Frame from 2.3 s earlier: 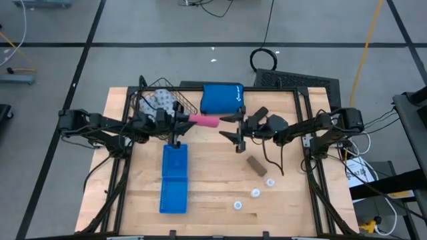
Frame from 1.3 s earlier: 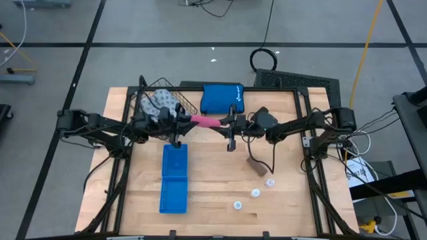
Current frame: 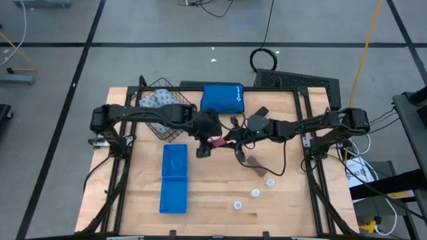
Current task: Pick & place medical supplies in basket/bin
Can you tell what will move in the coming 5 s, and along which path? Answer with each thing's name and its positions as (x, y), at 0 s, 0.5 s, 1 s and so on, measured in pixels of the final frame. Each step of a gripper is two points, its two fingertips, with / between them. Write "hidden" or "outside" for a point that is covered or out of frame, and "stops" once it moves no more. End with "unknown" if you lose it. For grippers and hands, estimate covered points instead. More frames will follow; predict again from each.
pink bandage roll: (214, 143) (199, 143) (184, 145) (172, 155) (172, 162) (176, 161) stops
black bandage roll: (260, 115) (260, 115) (260, 115) (260, 115) (260, 115) (260, 115) (260, 115) (260, 115) (259, 117) (258, 123) (256, 133)
robot's left gripper: (215, 135)/(215, 147) (210, 141)/(210, 142) (180, 150)/(182, 151) (172, 156)/(173, 156) (166, 160)/(171, 160) (164, 159)/(173, 159) (176, 140)/(184, 143) (194, 124)/(197, 137) (192, 116)/(194, 126) (192, 114)/(195, 122) (192, 114)/(195, 122)
robot's right gripper: (218, 145)/(218, 143) (220, 146)/(219, 141) (234, 141)/(233, 134) (239, 136)/(239, 129) (239, 136)/(238, 129) (239, 136)/(239, 129) (244, 131)/(245, 123) (251, 127)/(253, 121) (257, 107)/(262, 102) (259, 120)/(264, 116) (255, 133)/(256, 127)

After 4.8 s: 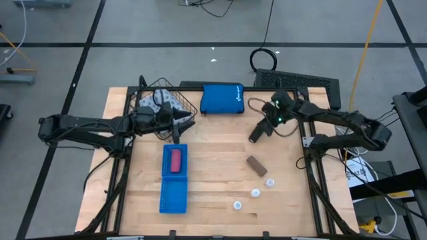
black bandage roll: (257, 133) (256, 133) (256, 133) (254, 135) (253, 134) (250, 132) (241, 134) (236, 136) stops
robot's left gripper: (192, 113)/(195, 122) (192, 114)/(195, 122) (192, 114)/(195, 122) (192, 114)/(195, 123) (193, 115)/(195, 123) (193, 115)/(195, 123) (192, 113)/(195, 121) (208, 124)/(211, 132) (226, 134)/(227, 144) (231, 132)/(230, 142) (231, 137)/(231, 142)
robot's right gripper: (254, 129)/(257, 125) (257, 132)/(259, 122) (258, 136)/(259, 126) (251, 133)/(256, 127) (257, 137)/(257, 128) (257, 135)/(259, 128) (248, 133)/(249, 131) (239, 140)/(238, 137) stops

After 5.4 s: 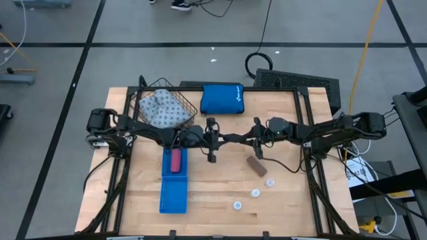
black bandage roll: (234, 138) (220, 129) (223, 132) stops
robot's left gripper: (230, 137)/(230, 139) (212, 127)/(213, 130) (213, 131)/(213, 133) (214, 133)/(214, 136) (214, 133)/(214, 135) (214, 131)/(214, 134) (213, 131)/(214, 133) (212, 126)/(214, 130) (209, 124)/(210, 134) (223, 127)/(222, 136) (225, 130)/(225, 134)
robot's right gripper: (239, 141)/(239, 138) (245, 142)/(244, 134) (234, 133)/(234, 125) (230, 143)/(229, 132) (235, 143)/(233, 128) (230, 140)/(230, 125) (230, 135)/(230, 127) (229, 133)/(230, 132) stops

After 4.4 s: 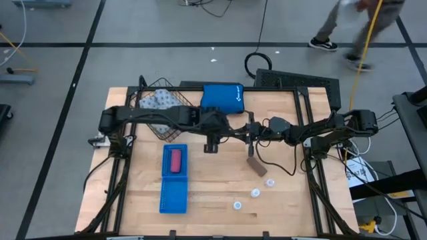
black bandage roll: (223, 132) (223, 132) (208, 135) hidden hidden hidden hidden hidden hidden (182, 162) (182, 162)
robot's left gripper: (223, 126)/(222, 136) (225, 129)/(225, 135) (217, 135)/(217, 136) (188, 148)/(190, 148) (179, 154)/(181, 154) (180, 158)/(183, 157) (178, 157)/(188, 157) (185, 141)/(193, 145) (199, 153)/(196, 166) (187, 137)/(183, 150) (179, 121)/(178, 133)
robot's right gripper: (230, 134)/(230, 133) (230, 134)/(230, 133) (232, 136)/(232, 130) (237, 136)/(237, 130) (237, 136)/(237, 130) (237, 136)/(237, 130) (237, 136)/(237, 130) (237, 136)/(237, 130) (237, 138)/(236, 132) (242, 154)/(239, 148) (238, 155)/(237, 149)

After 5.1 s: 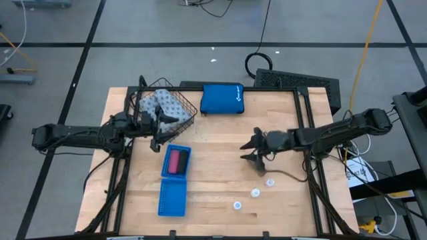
brown bandage roll: (257, 166) (257, 166) (254, 162) (251, 159) (247, 157) (237, 150) (229, 151) (228, 153) (228, 152) (224, 146) (218, 136)
robot's left gripper: (180, 120)/(179, 132) (181, 119)/(182, 130) (181, 119)/(182, 130) (181, 119)/(182, 130) (181, 119)/(182, 129) (181, 118)/(182, 128) (199, 128)/(200, 140) (221, 145)/(219, 157) (223, 145)/(221, 157) (223, 148)/(223, 150) (211, 130)/(211, 131)
robot's right gripper: (240, 156)/(240, 149) (256, 170)/(258, 158) (256, 163)/(257, 152) (258, 164)/(257, 155) (253, 164)/(253, 156) (240, 154)/(240, 149) (231, 156)/(230, 151) (231, 158)/(230, 153) (230, 157)/(230, 153) (230, 157)/(229, 152) (243, 144)/(243, 136)

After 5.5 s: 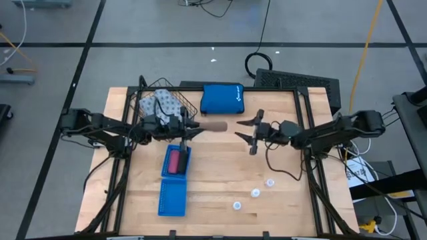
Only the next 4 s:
robot's left gripper: (206, 127)/(206, 128) (206, 129)/(206, 130) (206, 129)/(206, 131) (205, 126)/(206, 133) (204, 118)/(205, 127) (214, 127)/(214, 137) (215, 128)/(215, 139) (216, 130)/(216, 137) (213, 129)/(214, 132)
robot's right gripper: (235, 131)/(237, 123) (223, 136)/(224, 123) (223, 132)/(223, 128) (223, 133)/(223, 131) (223, 133)/(223, 132) (224, 133)/(224, 132) (223, 133)/(224, 132) (224, 133)/(224, 132) (225, 132)/(225, 128)

